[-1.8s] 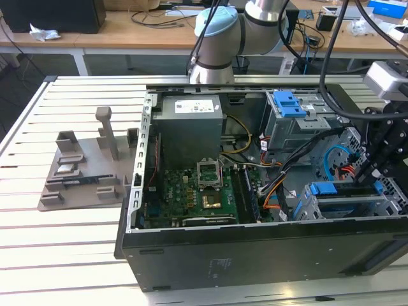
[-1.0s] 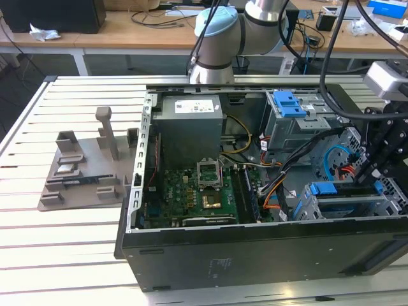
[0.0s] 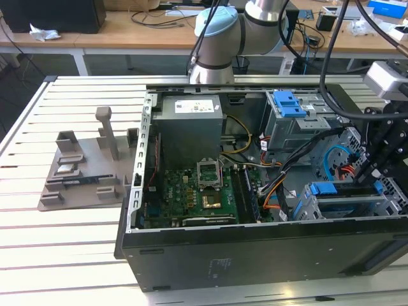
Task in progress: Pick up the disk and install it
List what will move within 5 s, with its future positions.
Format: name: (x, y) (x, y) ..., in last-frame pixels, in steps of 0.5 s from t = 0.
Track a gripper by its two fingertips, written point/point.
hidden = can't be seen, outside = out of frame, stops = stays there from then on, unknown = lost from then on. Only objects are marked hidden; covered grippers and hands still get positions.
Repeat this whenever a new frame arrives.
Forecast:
gripper: (358, 177)/(360, 181) (357, 177)/(359, 180) (357, 177)/(360, 181) (357, 178)/(359, 182) (355, 181)/(357, 184) (354, 181)/(356, 184) (354, 179)/(358, 186) (358, 173)/(363, 180) (371, 161)/(371, 162) (372, 160)/(372, 160) (362, 153)/(369, 163)

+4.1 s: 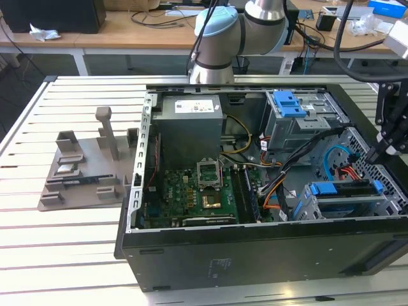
blue SATA data cable: (339, 160) (339, 160) (339, 160) (339, 160) (338, 160) (338, 161) (337, 162) (338, 164) (338, 167) stops
gripper: (372, 160)/(372, 161) (372, 160)/(372, 160) (354, 148)/(361, 158) (353, 147)/(359, 156) (348, 153)/(354, 163) (349, 157)/(351, 161) (349, 158)/(351, 161) (353, 166)/(355, 169) (353, 174)/(355, 177) (351, 177)/(353, 180) (350, 178)/(352, 181)

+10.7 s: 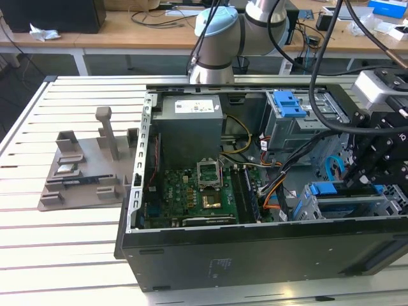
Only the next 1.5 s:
gripper: (345, 178)/(349, 186) (354, 169)/(356, 172) (362, 162)/(362, 162) (363, 161)/(363, 161)

